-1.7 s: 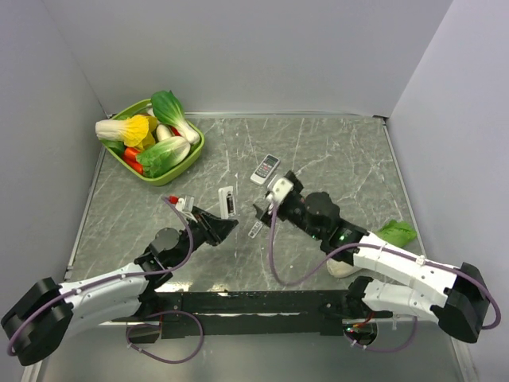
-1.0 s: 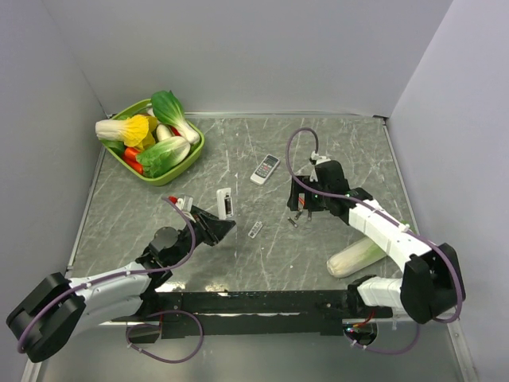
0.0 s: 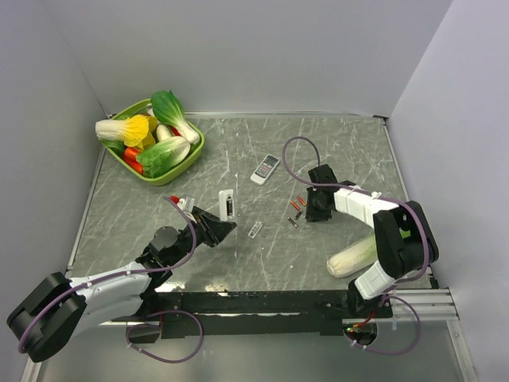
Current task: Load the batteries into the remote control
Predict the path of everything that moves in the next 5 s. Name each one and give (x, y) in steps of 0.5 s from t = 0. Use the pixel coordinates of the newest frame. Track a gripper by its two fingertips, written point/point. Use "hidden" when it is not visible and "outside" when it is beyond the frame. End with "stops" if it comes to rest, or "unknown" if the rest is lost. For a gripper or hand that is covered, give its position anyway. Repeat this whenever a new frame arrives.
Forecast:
white remote with battery compartment: (227, 208) (228, 209) (231, 212) (236, 214) (241, 214) (244, 213) (247, 212) stops
black battery: (309, 215) (310, 214) (282, 195) (254, 198) (245, 207) (247, 205) stops
robot's left gripper: (232, 222)/(235, 223) (232, 222)/(235, 223) (236, 224)/(239, 224) (241, 222)/(244, 222) (245, 225)/(247, 225) (248, 222)/(250, 222) (252, 221)/(254, 221) stops
robot's right gripper: (308, 219)/(314, 220) (311, 219)/(313, 219) (284, 197)/(286, 197) (252, 207)/(254, 206) (249, 213)/(250, 212) stops

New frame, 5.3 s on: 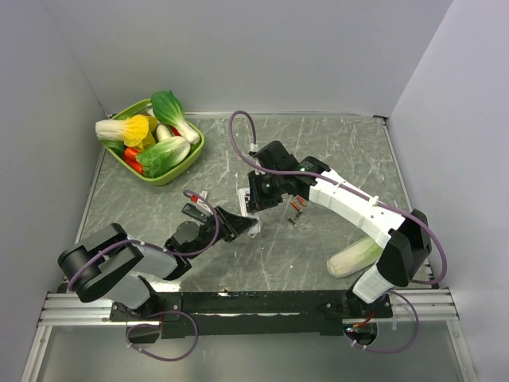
robot's right gripper: (250, 211)/(252, 210) (250, 210)/(252, 210) (248, 210)/(253, 209) (246, 207)/(254, 206) (247, 205)/(260, 194) (257, 226)/(260, 206) (254, 219)/(254, 207) (251, 215)/(251, 206) (248, 213)/(248, 205) (247, 213)/(247, 206) (247, 211)/(248, 201)

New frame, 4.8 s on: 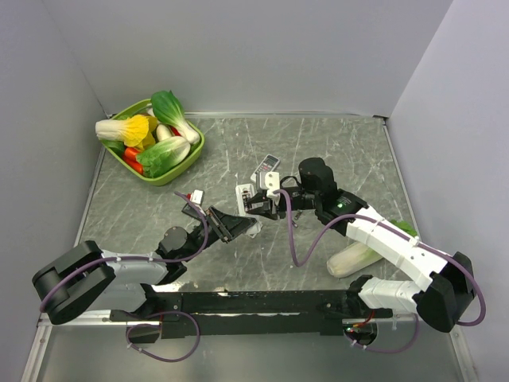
white remote with battery compartment: (248, 208) (249, 209) (248, 209) (247, 204) (246, 199) (243, 203) (224, 206) (211, 209) (208, 211) stops
black battery: (248, 201) (249, 202) (248, 201) (247, 196) (246, 192) (243, 196) (225, 199) (212, 202) (209, 204) stops
robot's left gripper: (255, 220)/(256, 219) (255, 220)/(256, 219) (255, 220)/(256, 219) (256, 215)/(256, 215) (256, 210)/(258, 209) (252, 215)/(256, 216) (231, 214)/(234, 214) (217, 218)/(220, 218) (215, 221)/(218, 220) stops
robot's right gripper: (247, 211)/(247, 202) (247, 211)/(248, 202) (247, 210)/(247, 204) (247, 204)/(247, 203) (246, 199)/(246, 199) (242, 191)/(242, 191) (251, 187)/(270, 171) (255, 211)/(280, 208) (249, 221)/(268, 222) (254, 224)/(266, 226) (256, 225)/(265, 227)

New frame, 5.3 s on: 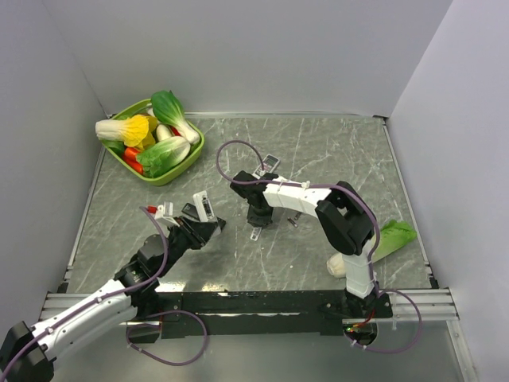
white remote with battery compartment: (206, 213) (215, 216) (224, 213) (230, 209) (232, 205) (231, 205) (230, 205) (229, 205) (228, 205) (229, 207) (231, 208)
black battery: (207, 206) (215, 209) (225, 207) (231, 204) (234, 200) (232, 200) hidden hidden hidden hidden hidden
small white battery cover: (256, 232) (258, 224) (262, 196) (245, 200) (234, 203) stops
robot's left gripper: (213, 223)/(216, 222) (221, 226)/(224, 225) (231, 224)/(233, 225) (238, 219)/(240, 220) (239, 218)/(241, 219) (237, 216)/(240, 217) (236, 216)/(239, 217) (236, 216)/(239, 217) (236, 217)/(238, 218) stops
robot's right gripper: (258, 225)/(263, 226) (258, 216)/(264, 216) (260, 186)/(266, 184) (241, 189)/(246, 186) (233, 194)/(238, 191) (231, 195)/(237, 191) (231, 196)/(236, 193) (229, 197)/(234, 193) stops

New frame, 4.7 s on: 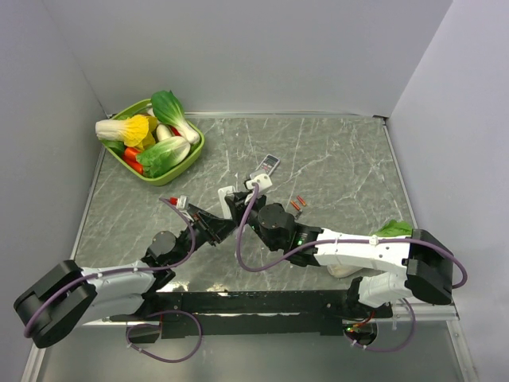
white remote with battery compartment: (230, 208) (232, 209) (234, 209) (237, 210) (240, 211) (242, 212) (244, 213) (245, 210) (243, 202) (244, 200) (246, 199)
small white battery cover: (231, 204) (233, 204) (234, 205) (237, 206) (240, 206) (242, 207) (244, 208) (245, 205) (244, 197) (244, 197) hidden
robot's left gripper: (238, 219)/(240, 219) (240, 219)/(242, 219) (241, 220)/(242, 219) (244, 222)/(245, 222) (248, 221)/(249, 222) (252, 222)/(252, 223) (253, 225)/(254, 226) (253, 221)/(254, 222) (250, 216)/(252, 217) stops
robot's right gripper: (227, 197)/(233, 194) (226, 200)/(236, 195) (219, 205)/(244, 188) (237, 194)/(254, 179) (237, 205)/(246, 196) (240, 200)/(242, 197) (240, 201)/(241, 199) (246, 204)/(255, 192) (243, 204)/(263, 192) (232, 202)/(253, 193) (233, 203)/(246, 198)

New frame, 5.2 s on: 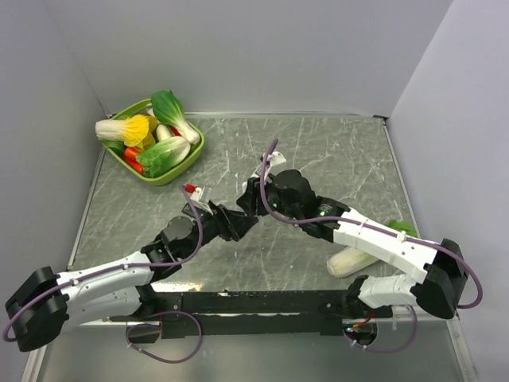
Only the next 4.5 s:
white remote with battery compartment: (251, 197) (306, 185) (345, 180) stops
robot's left gripper: (245, 213)/(257, 218) (214, 207)/(233, 207) (198, 211)/(220, 210) (191, 222)/(215, 217) (185, 229)/(209, 219) (187, 224)/(210, 208) (184, 223)/(208, 210) (152, 210)/(176, 191) (134, 207)/(159, 190) (136, 201)/(163, 190)
robot's right gripper: (238, 200)/(252, 195) (306, 168)/(321, 169) (338, 177)/(351, 180) (341, 180)/(357, 184) (328, 178)/(352, 183) (288, 185)/(312, 181) (266, 207)/(287, 196) (224, 234)/(235, 214) (212, 229)/(221, 212) (216, 228)/(219, 222)

